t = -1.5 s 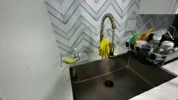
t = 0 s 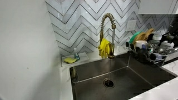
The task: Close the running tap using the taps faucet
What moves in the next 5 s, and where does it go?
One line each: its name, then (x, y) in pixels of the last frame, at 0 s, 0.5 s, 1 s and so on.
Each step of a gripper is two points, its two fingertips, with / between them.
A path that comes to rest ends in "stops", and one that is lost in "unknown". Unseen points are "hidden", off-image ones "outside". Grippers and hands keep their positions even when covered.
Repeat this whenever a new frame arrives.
gripper: outside/(170, 44) outside/(168, 43) (157, 44)/(146, 38) (138, 46)/(130, 42) (135, 45)/(127, 41) (128, 42)/(122, 39) (122, 42)/(115, 39) (116, 43)/(111, 39) (114, 43)/(109, 39) (113, 43)/(108, 38) (112, 42)/(107, 38)

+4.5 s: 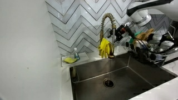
gripper: (113, 43)/(108, 38) (112, 42)/(107, 38) (111, 43)/(106, 38) (111, 41)/(106, 37) (111, 43)/(106, 39) (110, 43)/(105, 39) (106, 43)/(102, 38) (109, 41)/(105, 36) (112, 39)/(108, 34) (116, 35)/(110, 30) (123, 33)/(117, 29)

